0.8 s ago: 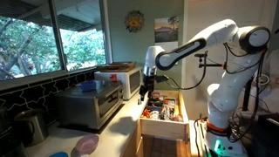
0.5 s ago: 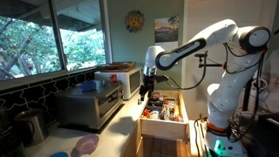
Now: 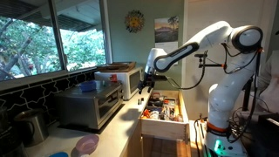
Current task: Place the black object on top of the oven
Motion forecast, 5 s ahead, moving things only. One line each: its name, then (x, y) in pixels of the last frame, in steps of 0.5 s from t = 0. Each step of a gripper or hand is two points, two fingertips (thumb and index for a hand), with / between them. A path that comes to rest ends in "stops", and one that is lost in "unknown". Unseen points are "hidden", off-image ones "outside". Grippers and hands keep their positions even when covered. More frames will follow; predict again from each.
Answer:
small black object: (143, 99) (143, 99) (143, 99) (143, 99) (143, 99) (143, 99) (143, 99) (143, 99) (143, 99) (142, 99) (139, 91)
human hand: outside outside (245, 85)/(243, 88) (241, 87)/(238, 90) (244, 83)/(240, 87) (245, 83)/(242, 86) (244, 87)/(242, 90) (244, 89)/(242, 92) (244, 90)/(241, 93) (244, 91)/(241, 94) (251, 79)/(247, 83)
gripper: (148, 92)/(140, 94) (155, 89)/(148, 91) (157, 89)/(151, 93) (155, 92)/(149, 96) (151, 91)/(147, 95) (148, 90)/(145, 95) (146, 93)/(145, 97) (143, 97)/(142, 99) stops

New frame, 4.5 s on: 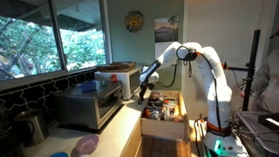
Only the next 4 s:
small black object: (142, 99) (139, 91) (135, 82) (132, 76) (124, 75) (112, 71) (110, 73) (108, 77) (106, 78)
human hand: (244, 91)/(241, 94) (251, 78)/(247, 82) (258, 66)/(253, 70) (263, 62)/(257, 66) (261, 68)/(256, 71) (261, 71)/(256, 75) (260, 82)/(256, 86) (259, 84)/(255, 88) (260, 80)/(257, 84)
gripper: (142, 98)/(141, 99) (142, 97)/(141, 98) (138, 86)/(137, 86) (132, 76)/(132, 76) (123, 75)/(122, 76) (111, 70)/(110, 71) (110, 72)/(110, 73) (109, 78)/(108, 78) (107, 77)/(105, 78)

